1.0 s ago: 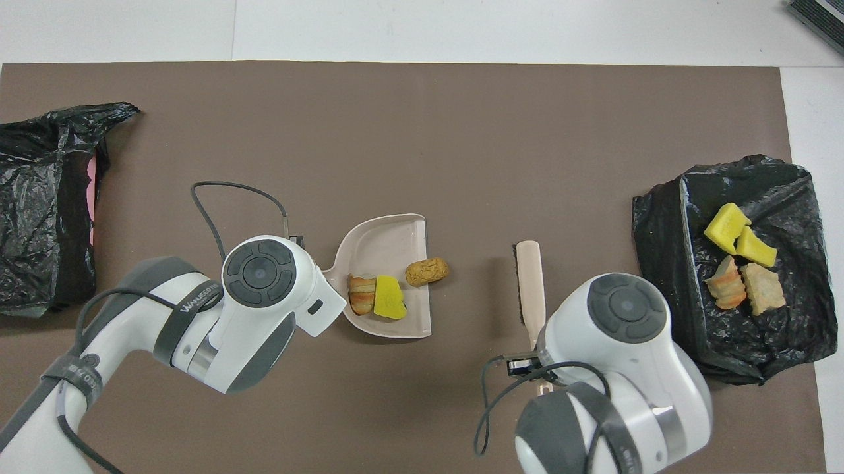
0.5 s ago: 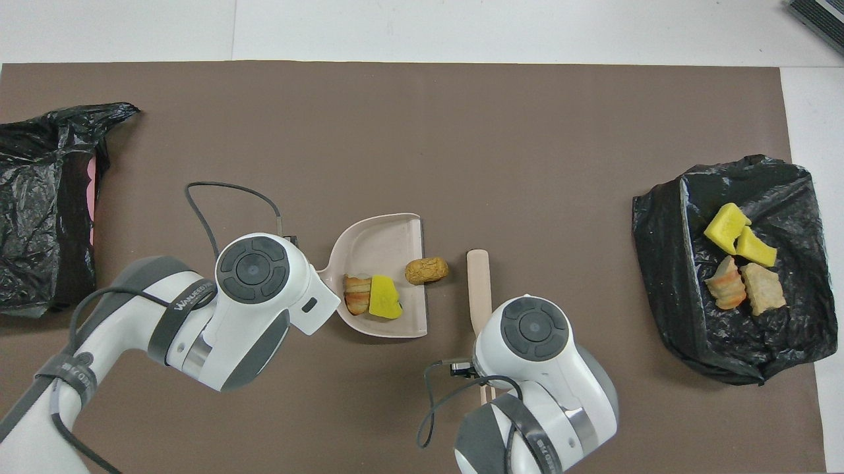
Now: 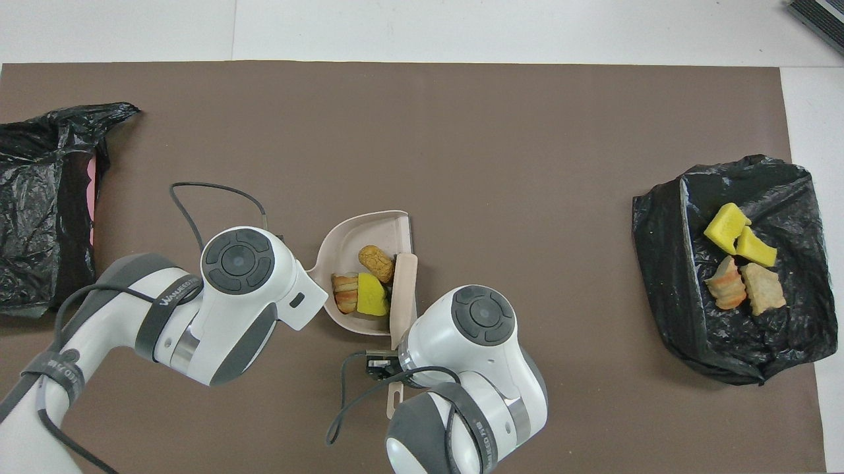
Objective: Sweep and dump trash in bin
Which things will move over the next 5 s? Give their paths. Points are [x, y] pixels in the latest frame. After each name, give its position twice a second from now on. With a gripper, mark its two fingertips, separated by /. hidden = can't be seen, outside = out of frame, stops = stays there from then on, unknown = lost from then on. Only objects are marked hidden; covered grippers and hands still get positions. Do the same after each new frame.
beige dustpan: [351, 274] [327, 269] [257, 245] [167, 240] [71, 222] [0, 201] hidden hidden hidden hidden [10, 181]
beige hand brush: [401, 329] [401, 324] [398, 349] [419, 397] [425, 392] stops
brown nugget: [376, 262] [350, 254] [281, 231] [194, 224] [95, 202] [0, 183] hidden hidden hidden hidden hidden
yellow food chunk: [371, 295] [346, 288] [275, 265] [184, 261] [92, 244] [0, 230] hidden hidden [1, 262] stops
striped bacon piece: [346, 292] [318, 286] [246, 262] [155, 258] [74, 246] hidden hidden hidden hidden hidden hidden
robot's left gripper: [284, 289]/[283, 271] [258, 282]/[258, 265] [171, 251]/[172, 233] [77, 244]/[79, 225] outside outside outside outside outside outside outside
robot's right gripper: [402, 379]/[388, 378] [410, 375]/[395, 376] [409, 405]/[394, 406] [429, 455]/[414, 455] [433, 449]/[419, 449] [448, 437]/[407, 438] [488, 333]/[434, 330] [551, 267]/[490, 260] [658, 254]/[585, 244] [767, 251]/[692, 226] outside/[814, 251]

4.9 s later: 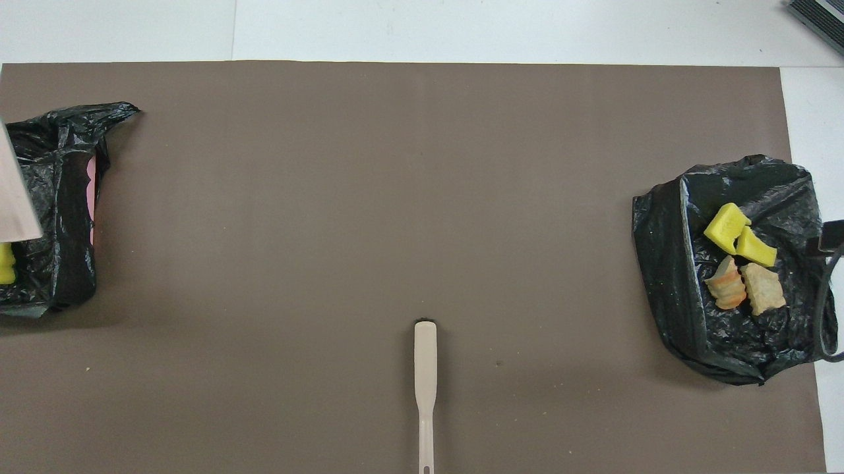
beige dustpan: [0, 191] [97, 138] [216, 126] [329, 135] [403, 158] [418, 158] stops
robot's left gripper: outside [16, 187]/outside [189, 177]/[170, 169] [323, 190]/[305, 187] [408, 215]/[390, 215] [425, 212]/[408, 212] [425, 205]/[380, 207] [322, 189]/[265, 190] [161, 196]/[91, 191] [53, 214]/outside [49, 233]/outside
robot's right gripper: outside/[814, 248] outside/[790, 242] [826, 256]/[753, 242] [818, 255]/[744, 243] [805, 257]/[732, 247] stops

